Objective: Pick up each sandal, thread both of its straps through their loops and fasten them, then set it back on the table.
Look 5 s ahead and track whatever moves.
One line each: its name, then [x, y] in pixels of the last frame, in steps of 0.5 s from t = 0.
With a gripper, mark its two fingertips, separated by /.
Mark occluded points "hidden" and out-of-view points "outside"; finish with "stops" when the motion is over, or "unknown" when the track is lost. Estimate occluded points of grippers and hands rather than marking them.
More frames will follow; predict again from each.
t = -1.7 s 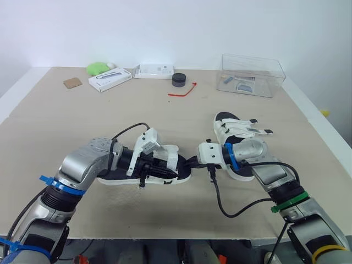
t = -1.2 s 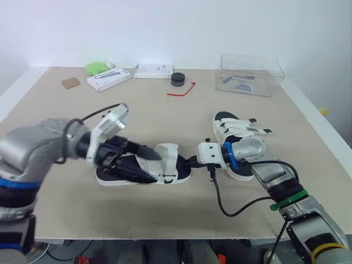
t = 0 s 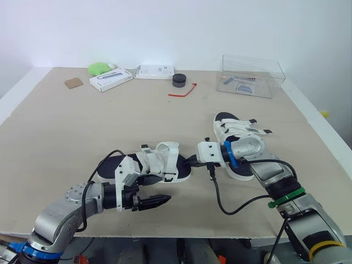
left gripper: [163, 178]/[171, 197] [162, 174]/[173, 192] [163, 174]/[174, 191] [168, 178]/[174, 186] [168, 184]/[169, 192] [161, 192]/[163, 207] [155, 199]/[157, 223] [156, 197]/[158, 218] [163, 188]/[164, 200] [170, 179]/[171, 182] [166, 182]/[170, 171]

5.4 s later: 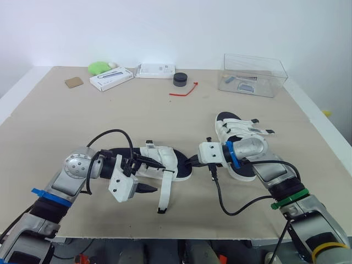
white sandal with black insole: [147, 163] [147, 163] [147, 163] [148, 161] [149, 159] [149, 160] [149, 160] [149, 160] [149, 160] [152, 160] [155, 160]
left gripper: [158, 189]/[166, 167] [158, 208]/[173, 186] [172, 203]/[174, 200] [174, 171]/[176, 170] [172, 138]/[172, 140] [167, 136]/[169, 140] [157, 124]/[163, 135] [177, 135]/[179, 142] [162, 129]/[163, 130] [145, 127]/[144, 139] [150, 138]/[145, 157]
right gripper: [184, 162]/[186, 166] [184, 162]/[186, 166] [184, 162]/[186, 166] [184, 161]/[186, 165] [185, 160]/[186, 164] [185, 160]/[187, 164] [186, 160]/[188, 164] [185, 160]/[187, 164] [185, 160]/[186, 164] [194, 152]/[193, 167] [203, 144]/[198, 167]

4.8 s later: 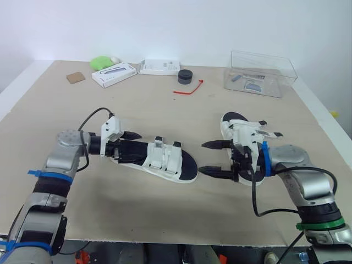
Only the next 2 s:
white sandal with black insole: [155, 160] [156, 160] [158, 150] [116, 131] [105, 131]
left gripper: [142, 137]/[139, 158] [163, 140]/[154, 155] [163, 136]/[159, 146] [121, 113]/[123, 119] [108, 111]/[114, 116]
right gripper: [201, 145]/[198, 169] [205, 141]/[199, 164] [203, 140]/[196, 164] [193, 125]/[185, 146] [186, 124]/[178, 145]

